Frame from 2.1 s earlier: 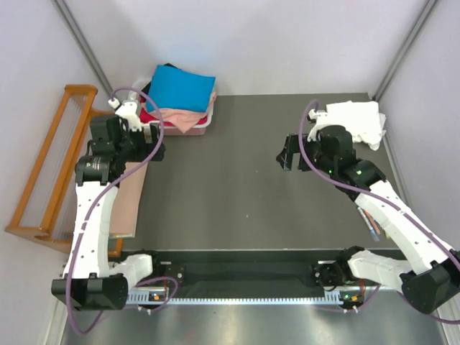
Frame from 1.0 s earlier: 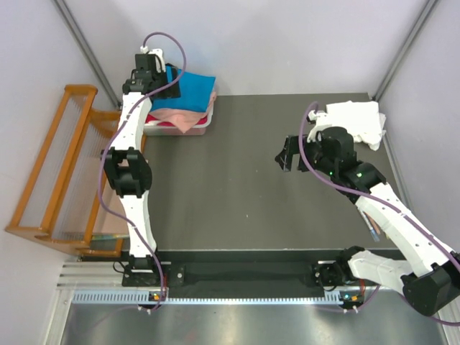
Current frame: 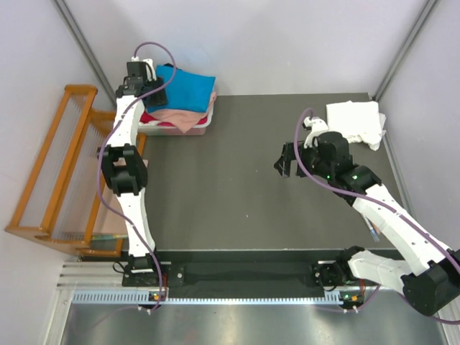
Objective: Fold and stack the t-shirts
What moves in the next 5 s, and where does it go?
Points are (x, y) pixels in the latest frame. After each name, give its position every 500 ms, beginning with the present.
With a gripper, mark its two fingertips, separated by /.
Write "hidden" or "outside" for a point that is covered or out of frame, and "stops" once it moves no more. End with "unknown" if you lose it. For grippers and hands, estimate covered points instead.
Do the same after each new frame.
blue t-shirt: (181, 89) (181, 89) (181, 89) (190, 107) (221, 167) (226, 192) (228, 192) (232, 190) (232, 190) (233, 191) (236, 192)
robot's left gripper: (151, 104)/(166, 102) (145, 105)/(158, 102) (156, 103)/(156, 103) (172, 98)/(172, 98) (216, 134)/(216, 134) (230, 174)/(230, 174) (233, 160)/(244, 172) (147, 136)/(169, 132) (147, 152)/(168, 149) (148, 160)/(169, 157) (145, 158)/(166, 155)
robot's right gripper: (275, 164)/(298, 160) (276, 167)/(299, 162) (276, 167)/(299, 162) (276, 168)/(299, 163) (275, 168)/(298, 163) (276, 167)/(299, 162) (277, 165)/(299, 161) (242, 191)/(261, 180) (196, 200)/(214, 186) (198, 200)/(215, 188) (209, 193)/(219, 187)

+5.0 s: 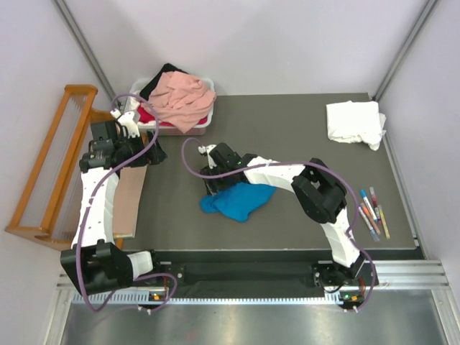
blue t-shirt: (236, 192) (236, 193) (221, 181) (236, 191) (241, 191) (242, 192) (242, 192) (242, 190) (238, 191) (233, 194) (231, 197)
robot's left gripper: (145, 158)/(166, 155) (146, 156)/(166, 153) (148, 157)/(168, 154) (157, 154)/(176, 152) (202, 177)/(218, 185) (203, 184)/(219, 193) (206, 186)/(218, 193) (210, 181)/(210, 181) (183, 130)/(183, 130) (168, 148)/(168, 148) (178, 154)/(178, 154)
robot's right gripper: (209, 193)/(219, 187) (217, 192)/(217, 192) (210, 154)/(210, 154) (273, 169)/(273, 169) (291, 166)/(291, 166) (287, 170)/(287, 170) (286, 171)/(286, 171) (286, 171)/(286, 171) (307, 143)/(307, 143) (318, 160)/(318, 160) (306, 148)/(306, 148)

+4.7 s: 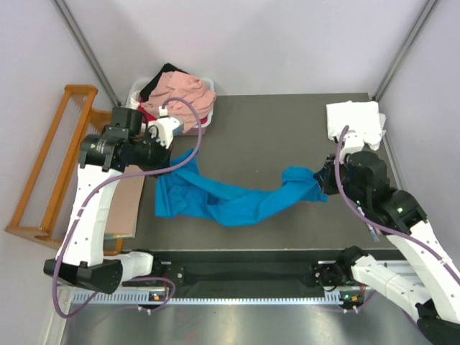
blue t-shirt: (231, 195) (231, 199) (231, 202) (232, 204) (232, 204) (233, 205) (233, 205) (237, 206) (241, 190) (245, 172) (249, 154)
robot's left gripper: (170, 169)/(170, 169) (181, 153)/(181, 153) (179, 168)/(179, 168) (180, 173)/(180, 173) (179, 175)/(179, 175) (180, 177)/(180, 177) (179, 179)/(179, 179) (180, 183)/(180, 183) (177, 169)/(177, 169) (154, 131)/(154, 131) (138, 113)/(138, 113)
robot's right gripper: (316, 173)/(316, 173) (308, 152)/(308, 152) (298, 190)/(322, 190) (274, 180)/(296, 181) (280, 187)/(297, 188) (288, 190)/(304, 192) (289, 195)/(299, 196) (290, 189)/(290, 189) (296, 134)/(296, 134) (324, 150)/(324, 150) (361, 140)/(361, 140)

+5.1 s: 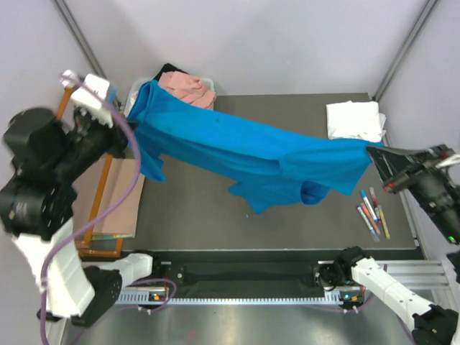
blue t-shirt: (249, 152) (257, 214) (250, 213) (246, 211) (245, 211) (244, 211) (244, 211) (244, 211) (244, 211) (243, 212) (242, 214)
robot's left gripper: (135, 119)/(135, 119) (158, 180)/(158, 180) (178, 189)/(178, 189) (176, 194)/(185, 197) (162, 168)/(172, 167) (205, 184)/(210, 187) (192, 193)/(195, 194) (191, 193)/(193, 193) (170, 183)/(172, 183) (138, 175)/(141, 175) (199, 165)/(201, 165)
robot's right gripper: (369, 142)/(369, 142) (381, 151)/(381, 151) (300, 147)/(300, 147) (299, 139)/(299, 139) (297, 142)/(297, 142) (296, 144)/(296, 144) (297, 147)/(297, 147) (298, 148)/(298, 148) (299, 147)/(299, 147) (305, 147)/(305, 147) (298, 167)/(298, 167)

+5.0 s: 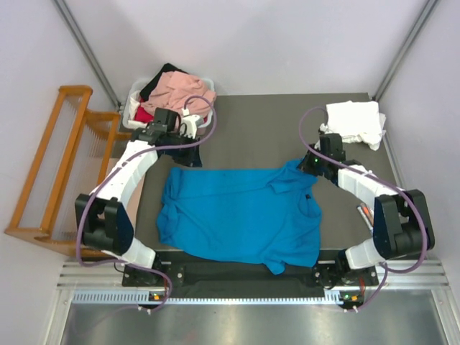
blue t-shirt: (242, 214) (242, 215) (241, 216) (240, 216) (240, 216) (240, 216) (239, 217) (237, 218) (238, 217) (242, 208) (244, 201)
robot's left gripper: (199, 165)/(201, 165) (193, 184)/(195, 184) (169, 183)/(171, 183) (169, 168)/(171, 168) (185, 173)/(186, 173) (184, 177)/(185, 177) (184, 175)/(185, 175) stops
robot's right gripper: (298, 167)/(298, 167) (304, 174)/(304, 174) (308, 182)/(308, 182) (303, 182)/(313, 185) (299, 159)/(313, 163) (297, 172)/(309, 174) (299, 181)/(299, 181) (296, 189)/(297, 189) (297, 196)/(297, 196) (306, 145)/(306, 145) (299, 152)/(320, 159)

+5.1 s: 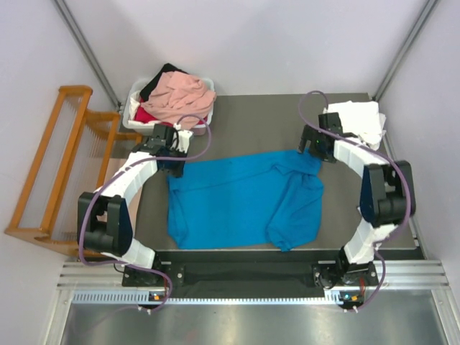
robot's left gripper: (181, 175)/(182, 175) (177, 194)/(179, 195) (161, 185)/(172, 186) (164, 184)/(174, 185) (169, 188)/(174, 188) (171, 187)/(172, 187) (171, 187)/(172, 187) (171, 187)/(172, 187) (171, 188)/(171, 188) (167, 159)/(168, 159) (167, 167)/(170, 168)
robot's right gripper: (299, 152)/(321, 158) (299, 170)/(322, 175) (296, 171)/(318, 176) (296, 171)/(318, 177) (296, 171)/(319, 177) (301, 169)/(323, 176) (299, 169)/(317, 175) (302, 170)/(312, 174) (303, 165)/(304, 165) (303, 160)/(303, 160) (303, 158)/(303, 158)

